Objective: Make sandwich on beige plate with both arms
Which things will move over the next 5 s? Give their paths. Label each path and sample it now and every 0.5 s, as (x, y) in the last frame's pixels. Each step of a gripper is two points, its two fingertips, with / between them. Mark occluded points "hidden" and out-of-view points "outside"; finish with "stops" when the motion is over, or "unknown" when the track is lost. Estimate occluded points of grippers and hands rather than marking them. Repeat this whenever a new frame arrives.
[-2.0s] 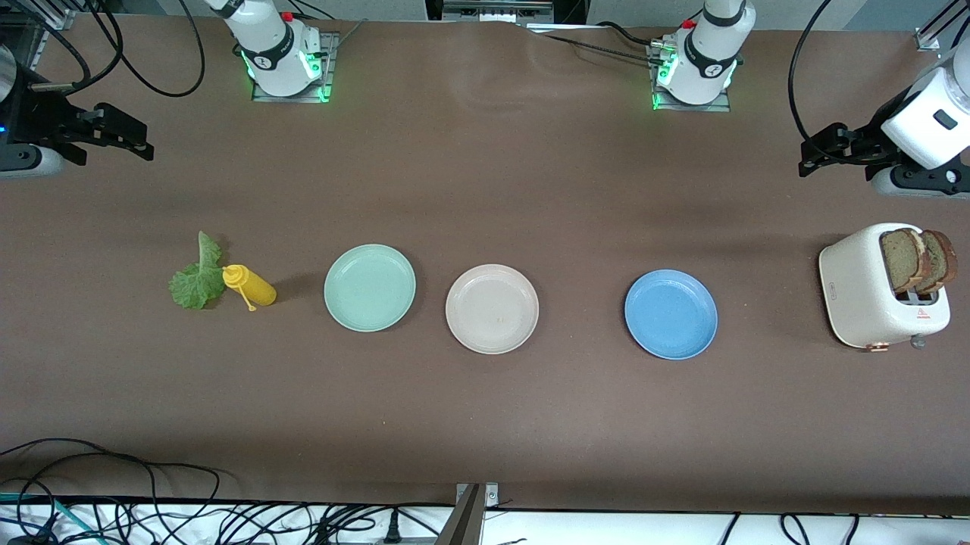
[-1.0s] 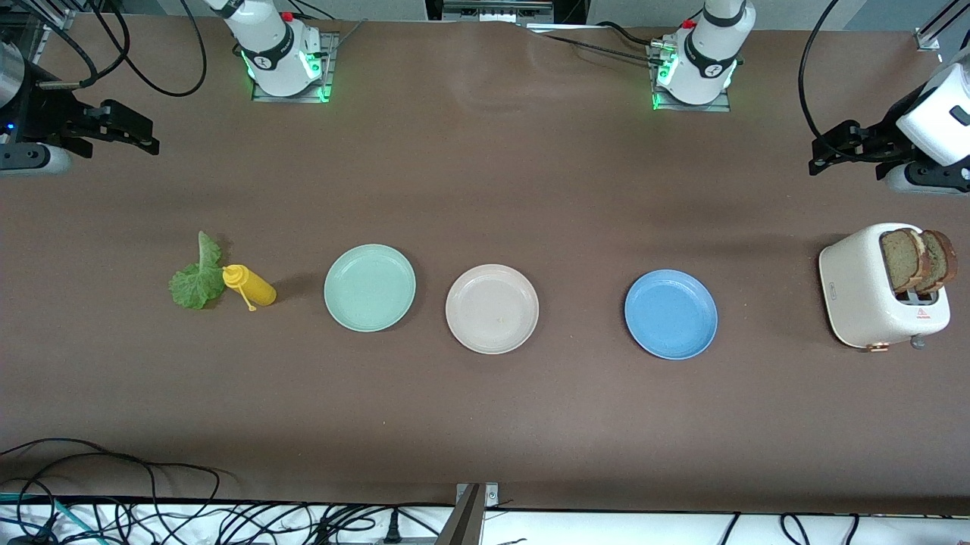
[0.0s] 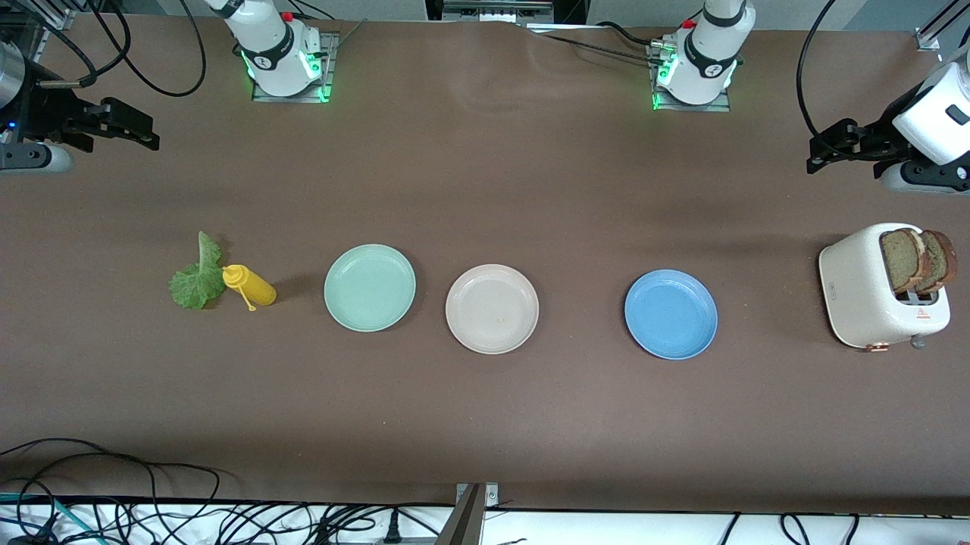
robot's left gripper: (811, 167)/(872, 172) (810, 165)/(872, 170) (810, 165)/(872, 170) (812, 165)/(874, 170) (812, 166)/(873, 170) (812, 166)/(873, 170) (812, 166)/(873, 170) (812, 166)/(873, 170) (814, 166)/(875, 171) (852, 171)/(918, 170) (892, 224)/(956, 226)

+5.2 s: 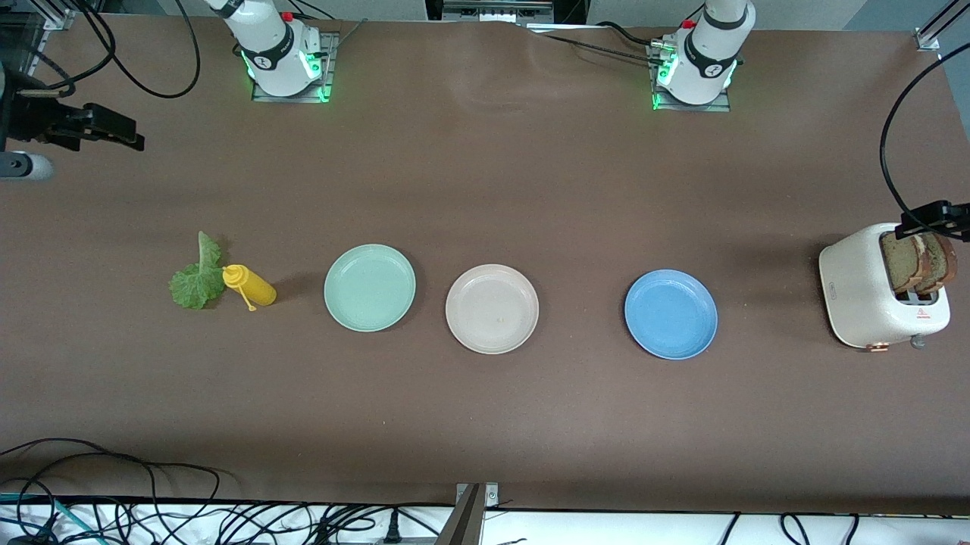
slice of bread: (900, 262) (900, 262) (900, 262) (904, 261) (919, 258) (908, 259) (809, 267) (677, 269) (545, 271) (506, 281) (495, 293)
robot's left gripper: (899, 233)/(961, 235) (906, 262)/(961, 262) (882, 258)/(929, 259) (905, 250)/(920, 250) (939, 240)/(945, 240) (939, 238)/(945, 238) (810, 248)/(815, 250) (643, 236)/(647, 238) (544, 255)/(547, 257) (505, 281)/(507, 282) (508, 294)/(510, 296)
robot's right gripper: (81, 145)/(140, 145) (56, 162)/(115, 164) (62, 184)/(119, 188) (86, 204)/(138, 208) (111, 218)/(159, 221) (131, 230)/(176, 233) (152, 243)/(195, 243) (167, 249)/(208, 249) (168, 253)/(207, 254) (176, 257)/(214, 258) (184, 260)/(204, 258)

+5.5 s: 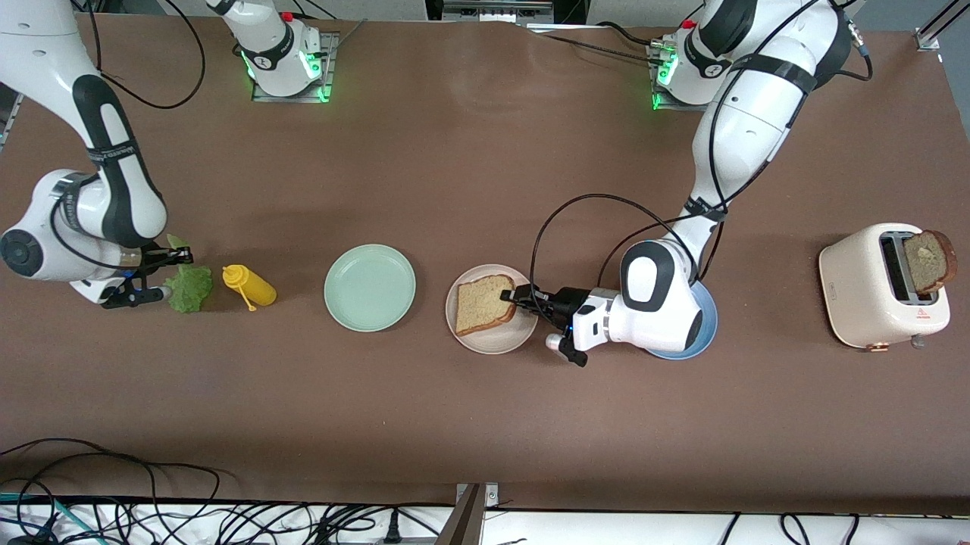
green lettuce leaf: (186, 280) (165, 279) (140, 265) (152, 255) (226, 257) (299, 259) (357, 263) (405, 276) (448, 289) (477, 301) (486, 313)
robot's left gripper: (502, 294)/(506, 297) (510, 294)/(528, 310) (535, 299)/(566, 317) (580, 289)/(625, 301) (688, 256)/(745, 263) (777, 211)/(838, 209) (782, 185)/(843, 184) stops
robot's right gripper: (186, 259)/(188, 258) (163, 255)/(165, 254) (135, 239)/(137, 238) (138, 225)/(140, 224) (211, 224)/(213, 223) (287, 229)/(290, 228) (361, 233)/(364, 233) (406, 250)/(409, 249) (449, 261)/(451, 261) (473, 275)/(476, 274) (481, 292)/(484, 291)

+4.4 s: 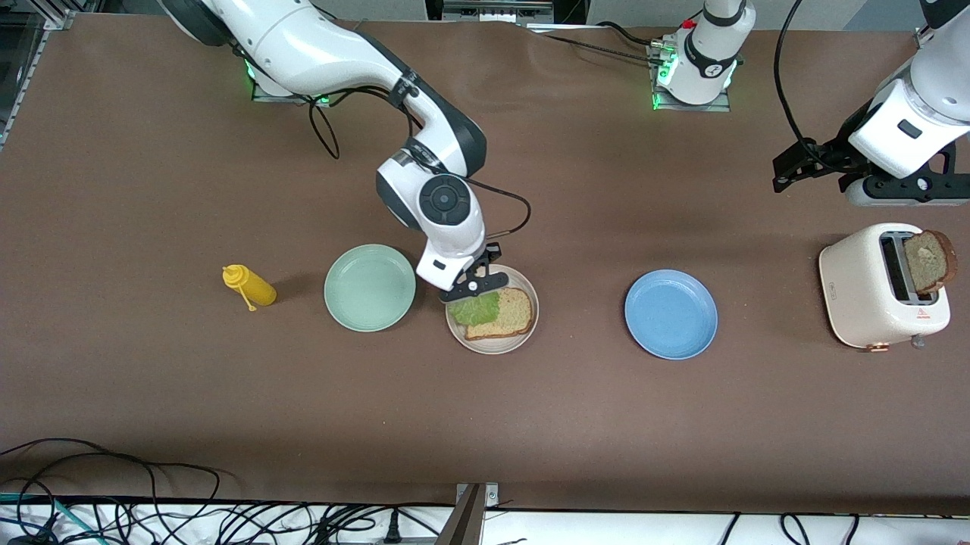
green lettuce leaf: (474, 298) (485, 312) stops
robot's right gripper: (470, 272)/(472, 271) (481, 289)/(483, 289) (479, 291)/(498, 286) (444, 290)/(486, 284) (375, 289)/(422, 285) (312, 285)/(362, 280) (226, 269)/(279, 261) (165, 250)/(217, 236) (153, 257)/(199, 235) (175, 265)/(215, 240) (181, 266)/(215, 236)

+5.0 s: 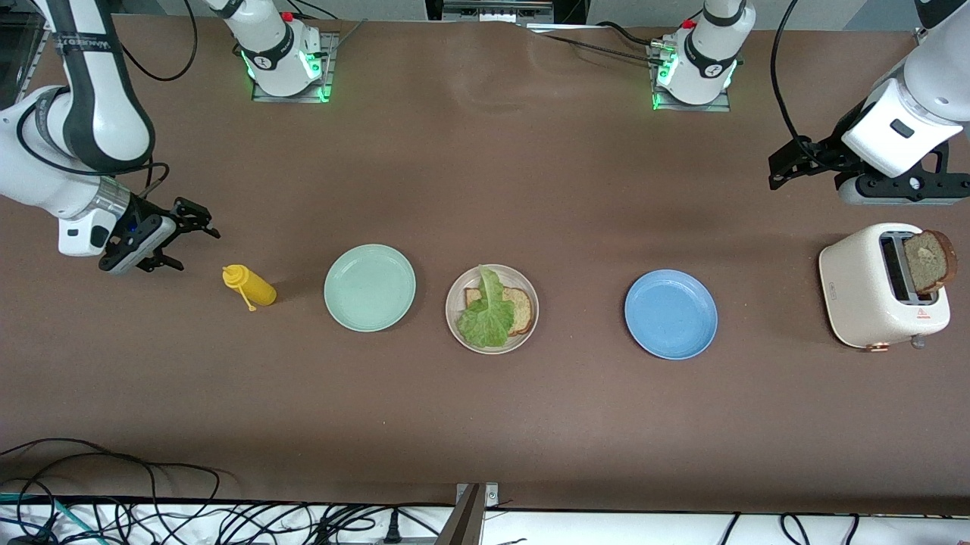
yellow mustard bottle: (250, 285) (250, 285) (250, 285) (250, 285) (250, 285) (250, 285) (252, 286) (255, 291) (256, 297) (265, 297) (284, 294)
robot's right gripper: (181, 266)/(215, 236) (191, 271)/(221, 241) (210, 281)/(237, 251) (221, 286)/(248, 255) (232, 291)/(258, 261) (239, 298)/(266, 269) (246, 299)/(270, 273) (253, 299)/(264, 286) (254, 302)/(260, 294) (265, 297)/(271, 291) (280, 293)/(286, 287)

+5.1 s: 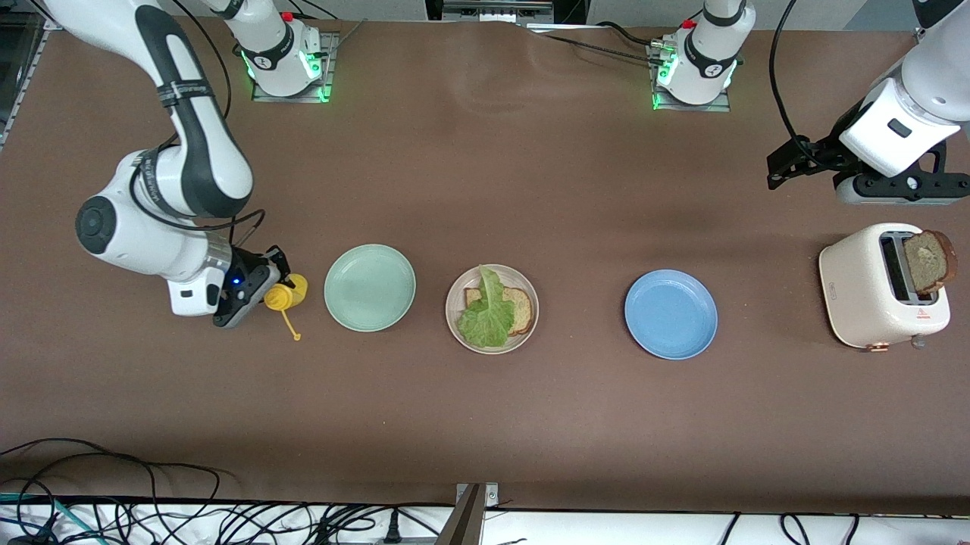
yellow mustard bottle: (286, 294) (318, 279) (359, 270) (398, 269) (410, 267) (411, 265) (412, 261) hidden hidden hidden hidden
robot's right gripper: (284, 292)/(289, 286) (316, 276)/(322, 270) (347, 265)/(352, 259) (378, 263)/(383, 257) (389, 263)/(394, 256) (393, 261)/(397, 254) (396, 254)/(400, 247) (395, 234)/(398, 227) (392, 241)/(395, 234) (394, 259)/(397, 252) (405, 259)/(408, 252)

